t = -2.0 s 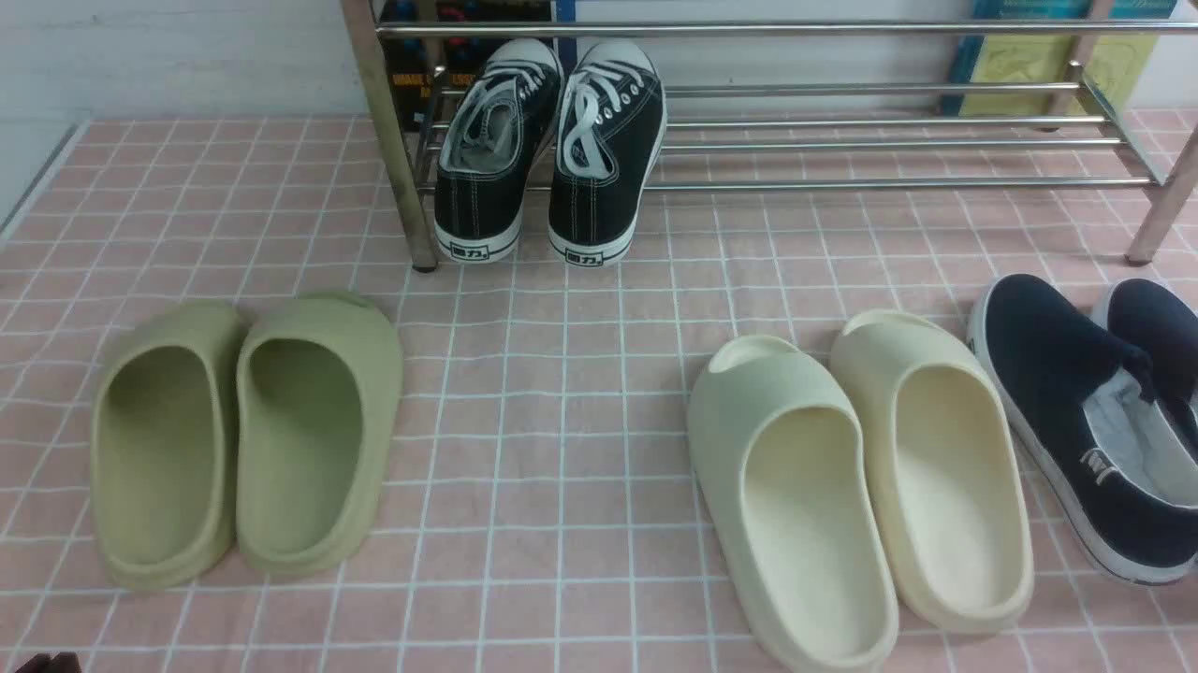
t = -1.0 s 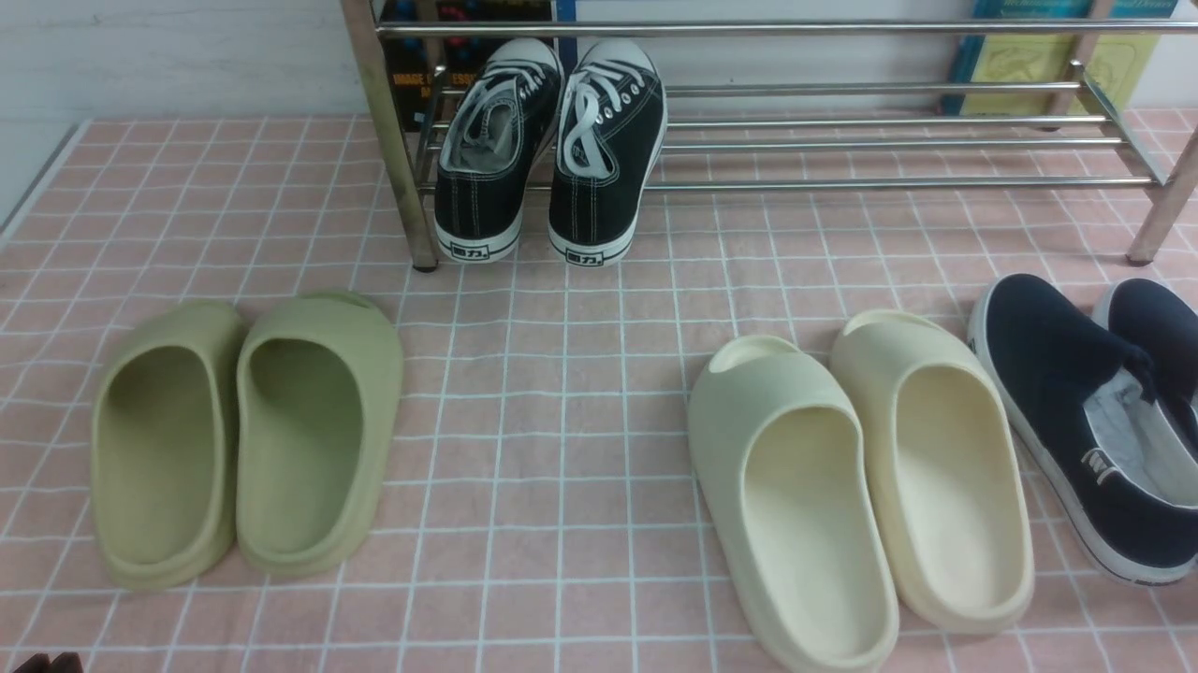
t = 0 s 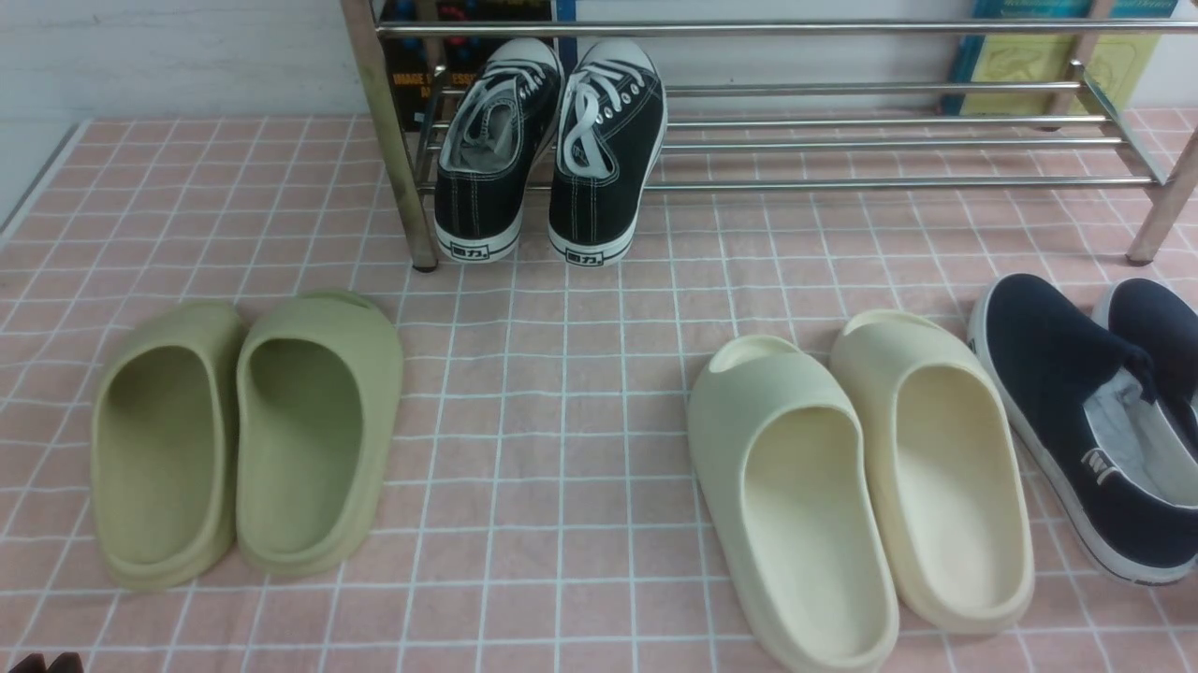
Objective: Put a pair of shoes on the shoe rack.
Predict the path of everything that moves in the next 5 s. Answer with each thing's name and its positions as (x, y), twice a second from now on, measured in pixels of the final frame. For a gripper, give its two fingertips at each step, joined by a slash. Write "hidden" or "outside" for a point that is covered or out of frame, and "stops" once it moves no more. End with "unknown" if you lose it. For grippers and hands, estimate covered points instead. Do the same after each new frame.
navy canvas shoe: (1097, 426) (1097, 426) (1097, 426) (1097, 426) (1097, 420) (1051, 330) (976, 185) (930, 124) (916, 129) stops
robot's left gripper: (47, 667)/(76, 667) (45, 667)/(77, 667) (43, 667)/(79, 667) (41, 667)/(80, 667) (26, 666)/(69, 668) stops
robot's right gripper: outside outside outside (1184, 452)/outside (1068, 504)/(1111, 493) (1078, 344)/(1083, 343) (970, 232)/(975, 231) (908, 165)/(915, 164) (913, 108)/(980, 92) (1192, 346)/outside (1195, 485)/outside

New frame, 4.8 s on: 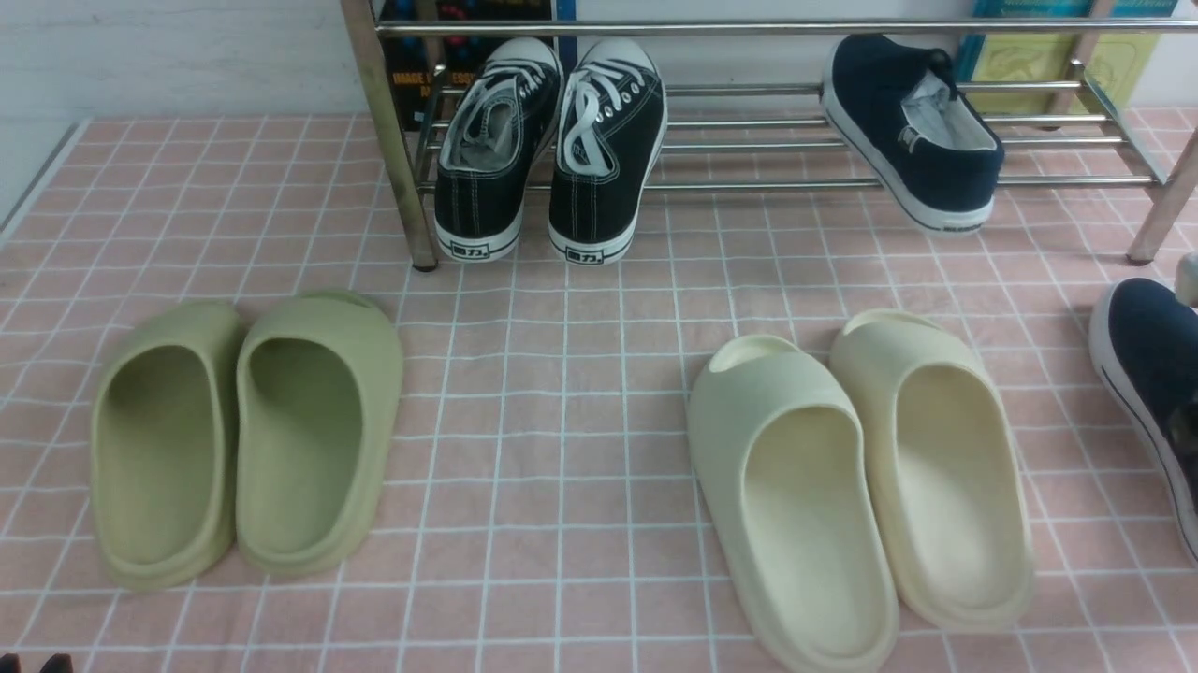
navy canvas shoe: (1183, 415) (1181, 419) (1133, 318) (1085, 218) (1037, 118) (1034, 124) stops
robot's right gripper: outside outside (1151, 283)/(1156, 282) (1063, 201)/(1066, 200) (1022, 169)/(1028, 168) (1051, 115)/(1110, 103) outside outside outside outside outside

